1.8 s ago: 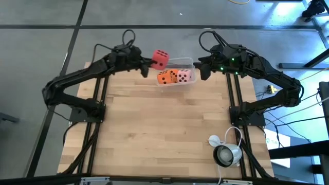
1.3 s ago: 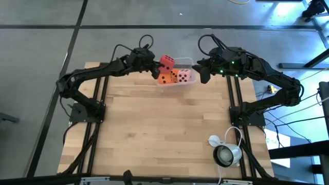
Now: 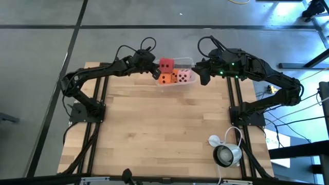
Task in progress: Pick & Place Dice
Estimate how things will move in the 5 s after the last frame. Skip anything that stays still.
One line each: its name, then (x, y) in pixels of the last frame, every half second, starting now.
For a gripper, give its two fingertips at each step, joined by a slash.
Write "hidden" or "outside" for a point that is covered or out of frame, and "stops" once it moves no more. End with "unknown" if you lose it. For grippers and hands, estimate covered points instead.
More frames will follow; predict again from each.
red die: (166, 65) (166, 66) (166, 66) (166, 68) (164, 72) (163, 76) stops
clear plastic container: (175, 72) (175, 72) (176, 72) (175, 73) (175, 76) (174, 80) stops
orange die: (164, 78) (164, 78) (164, 78) (164, 80) (164, 84) (163, 88) stops
orange die: (175, 76) (175, 76) (175, 76) (174, 77) (174, 80) (173, 83) stops
pink die: (184, 76) (184, 76) (184, 76) (184, 77) (183, 80) (182, 82) stops
robot's left gripper: (159, 65)/(159, 65) (159, 65)/(159, 65) (165, 58)/(165, 58) (165, 66)/(165, 66) (164, 72)/(164, 72) (162, 70)/(162, 70) (161, 68)/(161, 68) (144, 79)/(144, 79) (128, 94)/(128, 94) (126, 96)/(126, 96) (128, 98)/(128, 98)
robot's right gripper: (192, 69)/(196, 64) (192, 69)/(196, 64) (192, 69)/(196, 64) (191, 71)/(196, 66) (191, 70)/(196, 66) (191, 71)/(196, 66) (191, 71)/(196, 66) (197, 75)/(199, 70) (221, 76)/(223, 73) (213, 84)/(214, 82) (209, 94)/(208, 91)

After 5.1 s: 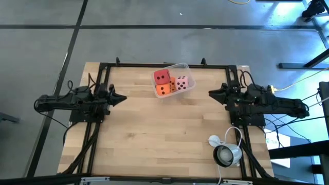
robot's left gripper: (128, 99)/(128, 99) (131, 100)/(131, 101) (131, 102)/(131, 102) (132, 101)/(132, 101) (133, 102)/(133, 102) (133, 105)/(133, 105) stops
robot's right gripper: (209, 95)/(208, 92) (205, 98)/(206, 96) (203, 101)/(204, 99) (203, 102)/(203, 100) (203, 102)/(203, 100) (203, 110)/(202, 107) (203, 104)/(203, 101) (203, 112)/(202, 109) stops

